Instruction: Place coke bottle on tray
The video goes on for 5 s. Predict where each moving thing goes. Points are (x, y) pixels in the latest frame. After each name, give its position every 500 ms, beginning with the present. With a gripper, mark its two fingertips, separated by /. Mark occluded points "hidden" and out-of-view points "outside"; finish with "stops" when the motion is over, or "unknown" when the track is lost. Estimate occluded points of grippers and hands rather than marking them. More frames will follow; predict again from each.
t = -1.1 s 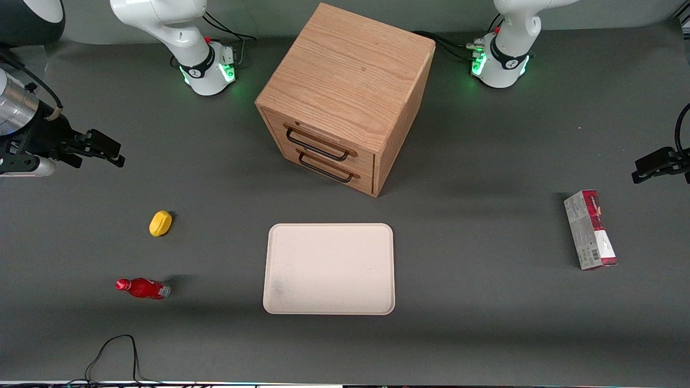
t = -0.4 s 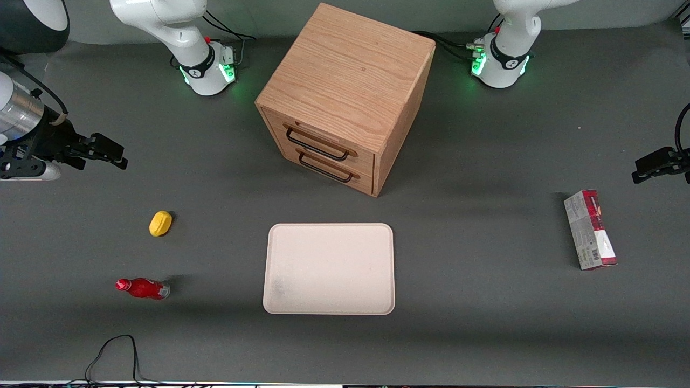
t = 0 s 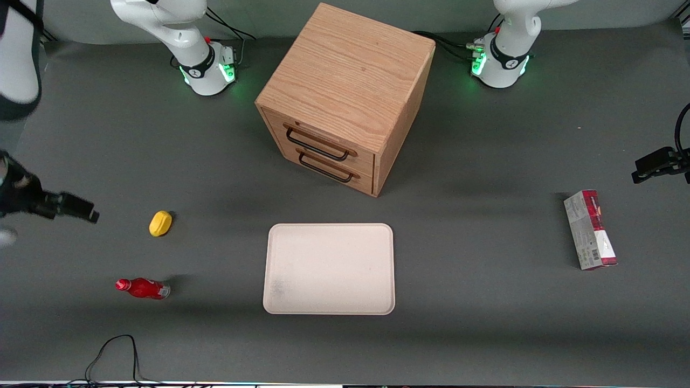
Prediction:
red coke bottle: (144, 288) (144, 288) (144, 288) (144, 288) (147, 286) (162, 272) (177, 259) (202, 259) (239, 272) (272, 283) (271, 282)
gripper: (58, 215)/(96, 218) (82, 273)/(117, 274) (107, 285)/(140, 285) (114, 286)/(145, 285) (126, 287)/(138, 287) (122, 287)/(134, 287) (112, 258)/(126, 258) (193, 249)/(207, 250) (244, 271)/(256, 272) (260, 278)/(272, 278) (254, 279)/(278, 280)

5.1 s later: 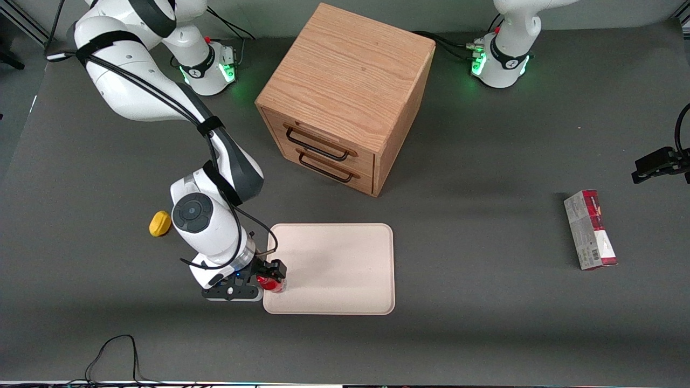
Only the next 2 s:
gripper: (250, 280)/(279, 280) (212, 275)/(248, 276) (127, 233)/(166, 229) (79, 183)/(118, 178) (75, 178)/(115, 173)

